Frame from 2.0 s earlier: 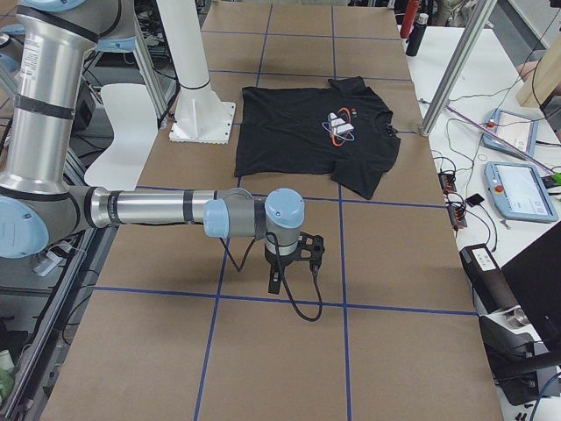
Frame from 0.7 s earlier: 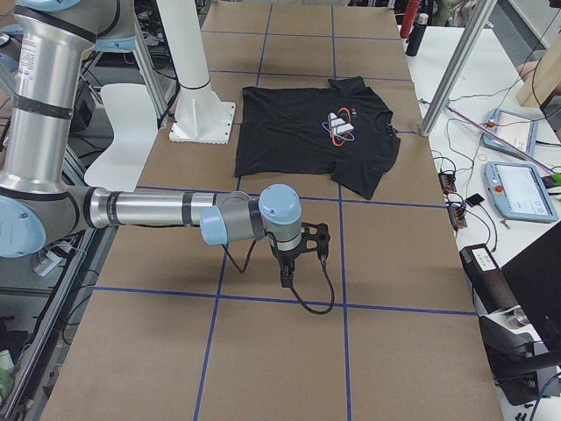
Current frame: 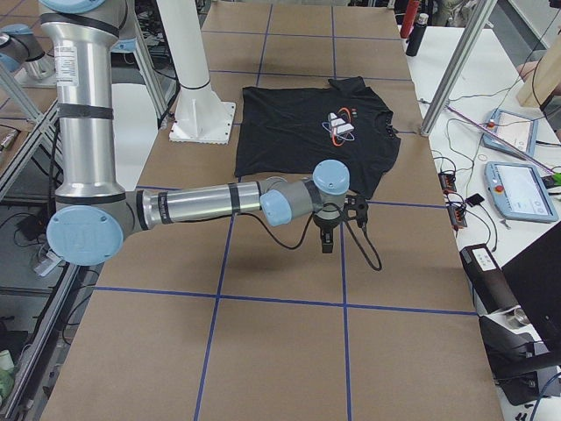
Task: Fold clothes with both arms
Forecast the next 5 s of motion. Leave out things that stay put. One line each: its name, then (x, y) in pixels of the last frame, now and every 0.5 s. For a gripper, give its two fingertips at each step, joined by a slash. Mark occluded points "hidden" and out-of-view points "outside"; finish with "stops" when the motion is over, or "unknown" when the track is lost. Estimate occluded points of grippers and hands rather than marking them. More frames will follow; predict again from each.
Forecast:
robot's right gripper: (324, 221)/(326, 247) (356, 194)/(358, 216) (368, 189)/(368, 209) (367, 186)/(366, 204) (370, 188)/(370, 202) (370, 190)/(370, 203) (369, 191)/(369, 203) (370, 197)/(370, 199) (371, 179)/(371, 179) (359, 148)/(359, 148) (354, 137)/(354, 137)

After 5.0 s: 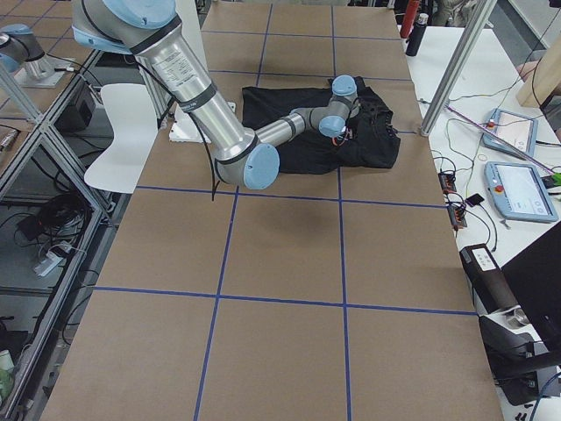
robot's left gripper: outside outside outside outside outside outside/(336, 1) (352, 28)/(349, 33) (359, 50)/(356, 55) (358, 66)/(356, 70) (357, 74)/(356, 77) (358, 75)/(357, 78)
robot's right gripper: (355, 137)/(355, 137) (358, 137)/(358, 137) (359, 131)/(359, 131) (362, 128)/(362, 128) (362, 122)/(360, 127) (349, 112)/(344, 130) (324, 116)/(319, 135) (316, 119)/(310, 139) (316, 122)/(310, 142) stops

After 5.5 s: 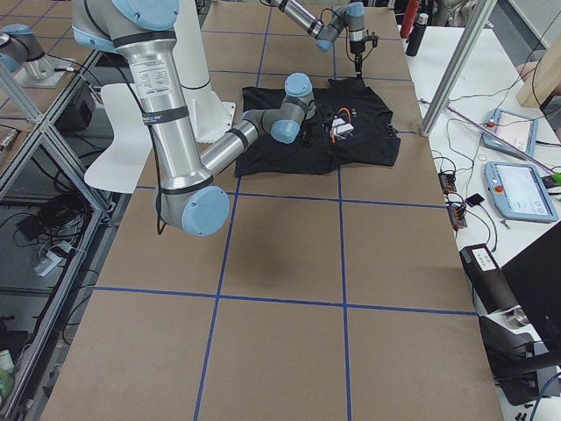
robot's left gripper: (359, 76)/(358, 78) (360, 76)/(359, 79) (361, 76)/(361, 76) (353, 69)/(353, 69) (346, 64)/(346, 64) (344, 78)/(344, 78) (351, 90)/(351, 90) (355, 93)/(355, 93) (356, 94)/(356, 94) (349, 87)/(352, 87) (335, 74)/(338, 72)
robot's right gripper: (315, 126)/(309, 146) (314, 126)/(308, 146) (313, 126)/(308, 146) (313, 125)/(308, 144) (313, 124)/(308, 143) (313, 126)/(308, 145) (313, 127)/(308, 146) (313, 127)/(308, 146) (313, 127)/(308, 147) (313, 127)/(305, 146) (288, 142)/(279, 159)

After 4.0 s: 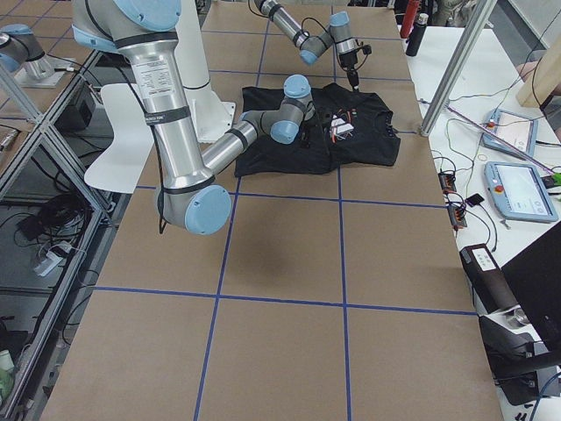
robot's left gripper: (356, 94)/(356, 94) (348, 86)/(352, 86) (334, 74)/(338, 72) (330, 70)/(334, 69) (330, 72)/(334, 70) (330, 73)/(334, 72) (330, 73)/(334, 73) (330, 73)/(334, 73) (326, 73)/(331, 72) (303, 68)/(308, 67) (277, 73)/(284, 75)
robot's right gripper: (313, 127)/(308, 147) (312, 127)/(305, 146) (287, 142)/(277, 160) (253, 159)/(243, 174) (245, 165)/(236, 178) (244, 165)/(236, 178) (243, 166)/(236, 177) (240, 170)/(238, 173) (236, 166)/(235, 167) (225, 160)/(225, 161) (224, 161)/(223, 161)

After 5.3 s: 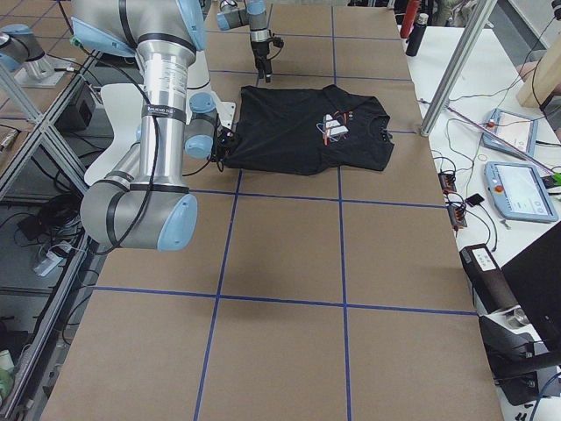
black printed T-shirt: (309, 129) (309, 129) (309, 129) (309, 129) (309, 129) (309, 129) (309, 128) (306, 127) (305, 125) (311, 124) (323, 125)
robot's left gripper: (262, 79)/(268, 83) (249, 83)/(254, 87) (241, 85)/(246, 89) (239, 86)/(244, 91) (241, 87)/(246, 91) (242, 88)/(246, 91) (244, 88)/(244, 88) (241, 76)/(241, 76) (238, 66)/(238, 66) (263, 51)/(264, 51) (294, 51)/(294, 51)
robot's right gripper: (224, 161)/(224, 161) (224, 160)/(224, 161) (224, 160)/(224, 161) (224, 160)/(224, 161) (224, 160)/(224, 161) (224, 160)/(224, 161) (224, 160)/(224, 161) (224, 155)/(224, 156) (225, 145)/(224, 146) (251, 135)/(251, 135) (289, 130)/(289, 130)

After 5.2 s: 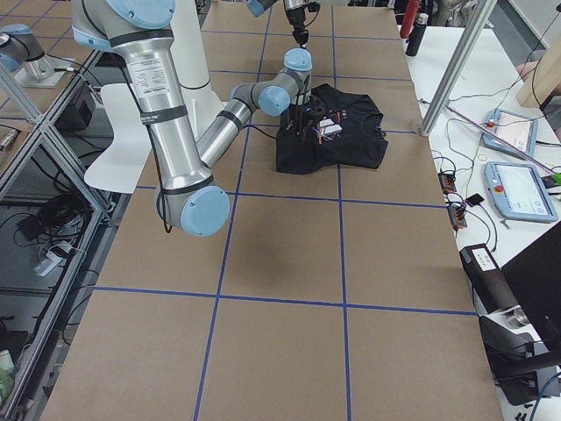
black printed T-shirt: (327, 125) (331, 125) (336, 125) (339, 125) (341, 125) stops
robot's left gripper: (303, 54)/(303, 54) (326, 60)/(326, 61) (345, 59)/(345, 59) (354, 66)/(354, 66) (357, 69)/(357, 69) (362, 72)/(362, 72) (366, 75)/(367, 75) (367, 73)/(372, 74) (369, 70)/(373, 71) (366, 63)/(371, 64) (366, 62)/(370, 63)
robot's right gripper: (299, 136)/(298, 136) (320, 148)/(320, 148) (339, 152)/(338, 152) (350, 156)/(350, 157) (361, 158)/(360, 158) (368, 159)/(367, 160) (371, 162)/(370, 163) (376, 150)/(371, 156) (355, 143)/(349, 151) (320, 140)/(311, 150) (307, 143)/(298, 154)

